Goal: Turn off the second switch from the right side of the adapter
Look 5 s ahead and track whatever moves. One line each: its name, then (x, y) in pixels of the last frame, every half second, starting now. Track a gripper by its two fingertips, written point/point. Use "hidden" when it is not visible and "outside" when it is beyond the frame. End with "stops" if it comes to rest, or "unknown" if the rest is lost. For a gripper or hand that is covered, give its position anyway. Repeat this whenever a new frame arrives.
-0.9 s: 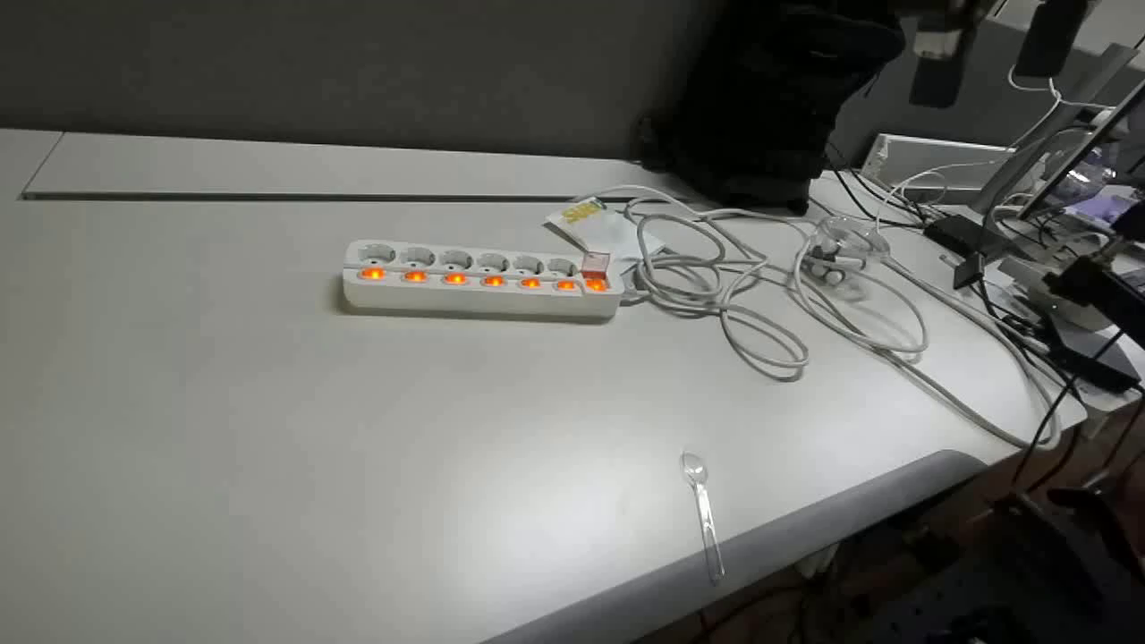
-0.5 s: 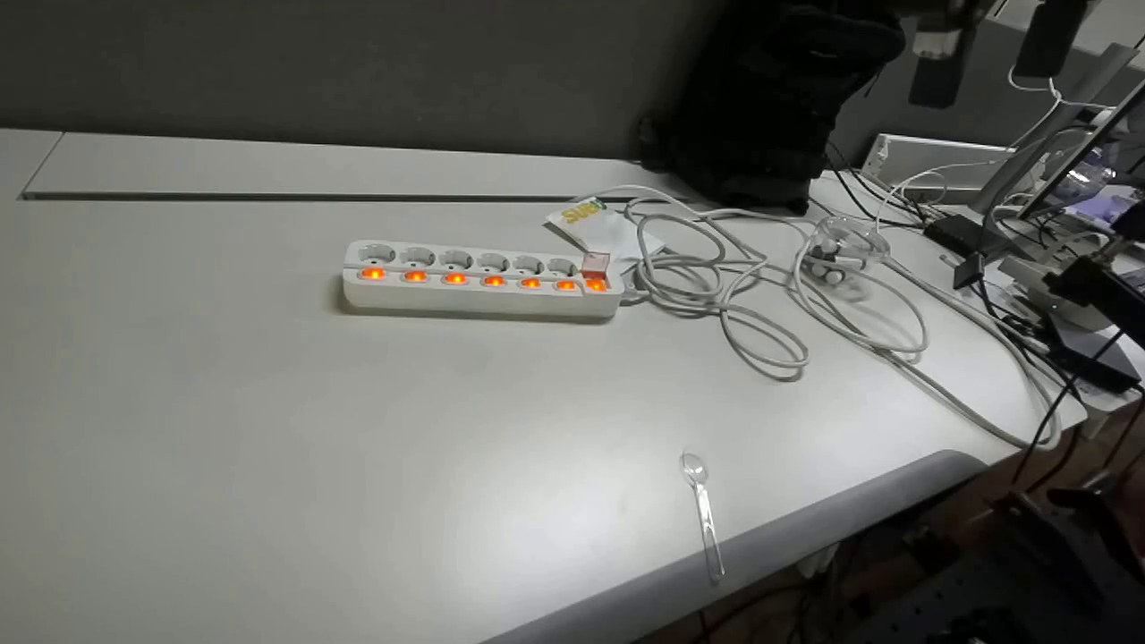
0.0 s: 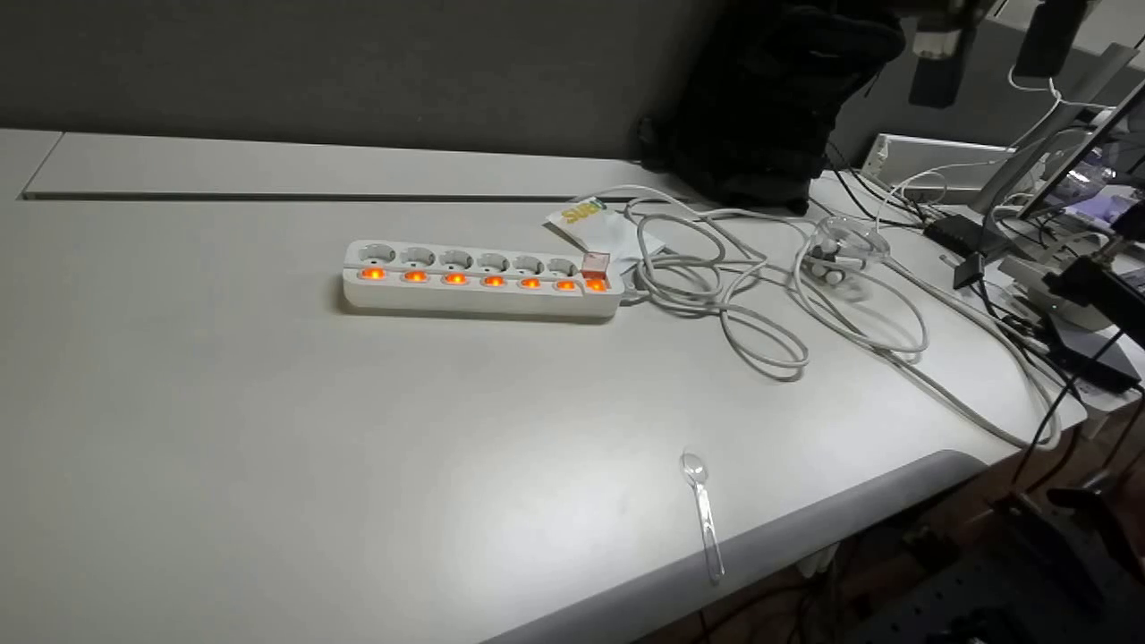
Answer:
black robot gripper: (930, 102)/(1034, 73) (905, 95)/(1016, 68) (760, 122)/(855, 107) (688, 177)/(733, 181) (657, 213)/(668, 215) (608, 231)/(617, 233) (598, 236)/(607, 238) (599, 258)/(608, 258) (589, 269)/(597, 269) (577, 279)/(585, 279) (569, 286)/(576, 286)

